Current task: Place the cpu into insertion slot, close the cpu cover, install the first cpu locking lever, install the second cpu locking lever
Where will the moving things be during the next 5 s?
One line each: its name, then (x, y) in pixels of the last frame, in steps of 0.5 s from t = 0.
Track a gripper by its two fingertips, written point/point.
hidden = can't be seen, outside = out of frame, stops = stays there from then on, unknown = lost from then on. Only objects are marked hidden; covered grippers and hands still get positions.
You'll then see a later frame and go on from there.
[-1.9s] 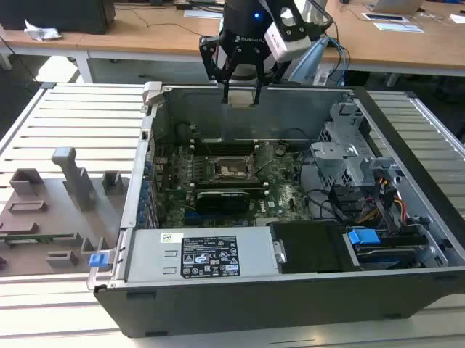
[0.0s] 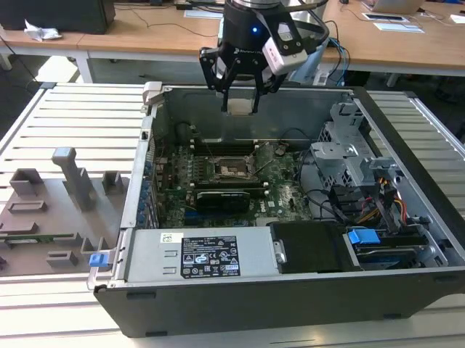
silver square CPU: (240, 107) (240, 109) (239, 112) (239, 115) (238, 118) (238, 121) (238, 123) (237, 126) (237, 129) (237, 132) (236, 136)
gripper: (252, 112)/(227, 111) (252, 114)/(227, 113) (251, 117)/(226, 116) (251, 120)/(226, 119) (250, 122)/(226, 121) (250, 124)/(226, 123) (250, 127)/(226, 126) (249, 130)/(226, 129) (249, 133)/(225, 132) (248, 136)/(225, 135) (248, 139)/(225, 138)

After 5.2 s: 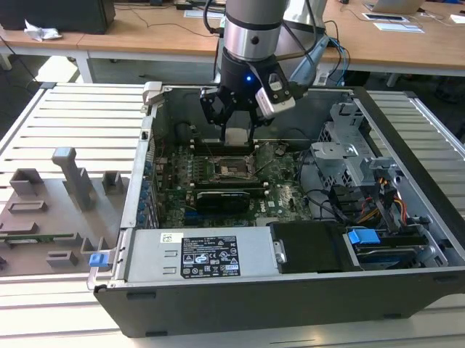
gripper: (248, 140)/(225, 140) (247, 144)/(225, 144) (247, 147)/(224, 146) (247, 148)/(224, 147) (247, 148)/(224, 147) (247, 148)/(225, 147) (248, 149)/(225, 146) (248, 149)/(226, 146) stops

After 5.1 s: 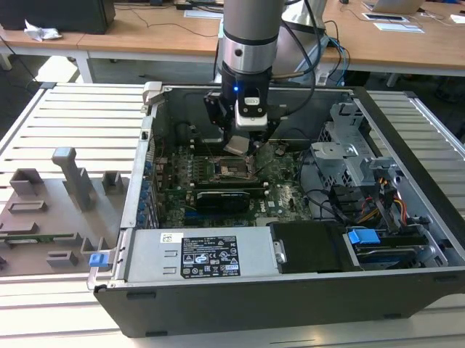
gripper: (250, 152)/(229, 144) (250, 153)/(230, 144) (250, 154)/(232, 144) (250, 155)/(233, 144) (250, 156)/(233, 144) (250, 156)/(234, 144) (250, 158)/(235, 145) stops

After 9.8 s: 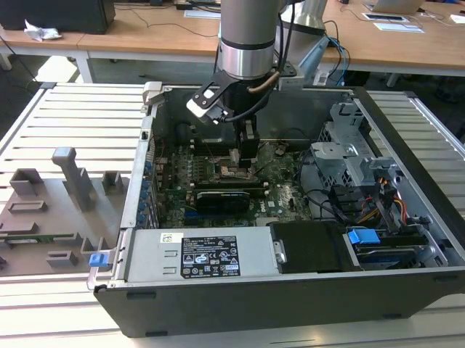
silver square CPU: (242, 157) (242, 160) (241, 164) (240, 164) (239, 164) (237, 165) (236, 165) stops
gripper: (245, 167)/(242, 152) (244, 170)/(241, 155) (244, 174)/(241, 158) (243, 177)/(240, 162) (242, 176)/(239, 161) (238, 174)/(235, 159) (236, 175)/(234, 161) stops

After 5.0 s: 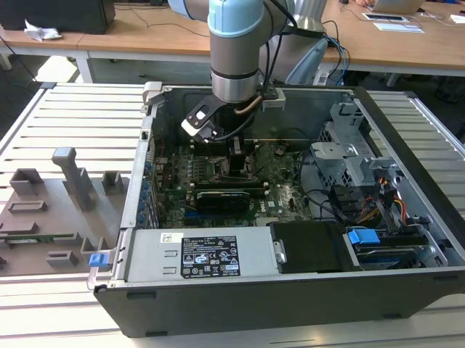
gripper: (235, 176)/(232, 162) (234, 177)/(232, 162) (234, 177)/(231, 163) (234, 178)/(232, 163) (234, 178)/(231, 162) (231, 178)/(229, 161) (230, 177)/(228, 161) (230, 177)/(228, 160) (230, 173)/(228, 156) (231, 169)/(229, 161) (231, 158)/(231, 158)

